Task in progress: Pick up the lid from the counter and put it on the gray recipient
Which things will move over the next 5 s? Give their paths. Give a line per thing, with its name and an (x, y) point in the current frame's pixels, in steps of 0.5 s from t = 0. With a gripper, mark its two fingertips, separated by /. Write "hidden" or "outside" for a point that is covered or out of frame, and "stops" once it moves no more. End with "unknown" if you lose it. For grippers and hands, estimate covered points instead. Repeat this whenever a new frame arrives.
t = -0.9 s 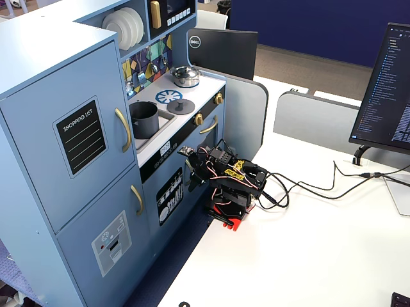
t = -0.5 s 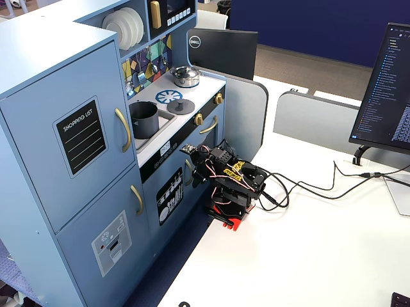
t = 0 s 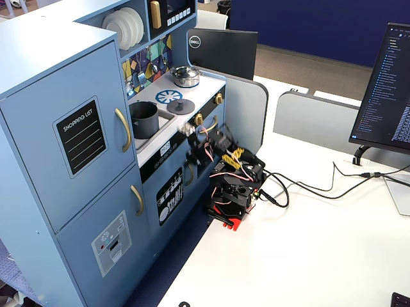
gray lid: (181, 106) (181, 106) (181, 106) (181, 106) (181, 106) (181, 106) (181, 106) (177, 101) (171, 93) (165, 85) (157, 93)
black robot gripper: (184, 166)/(186, 165) (175, 109)/(177, 107) (174, 103)/(185, 100) (173, 102)/(189, 97) (171, 105)/(188, 100) (171, 105)/(186, 100) (170, 105)/(185, 100) (168, 100)/(180, 95) (164, 91)/(173, 88) (161, 82)/(166, 80) (152, 91)/(157, 88)

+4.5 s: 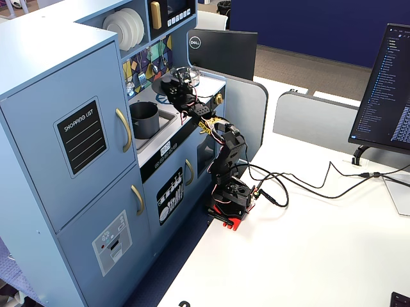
gray lid: (165, 85) (157, 93) (149, 102) (143, 108) stops
black robot gripper: (161, 82)/(166, 80) (152, 91)/(157, 88) (144, 100)/(149, 96) (137, 108)/(143, 103) (137, 111)/(146, 104) (138, 115)/(150, 106) (158, 133)/(168, 124) (177, 166)/(181, 162) (183, 182)/(185, 181) (186, 186)/(188, 185) (189, 189)/(190, 189)

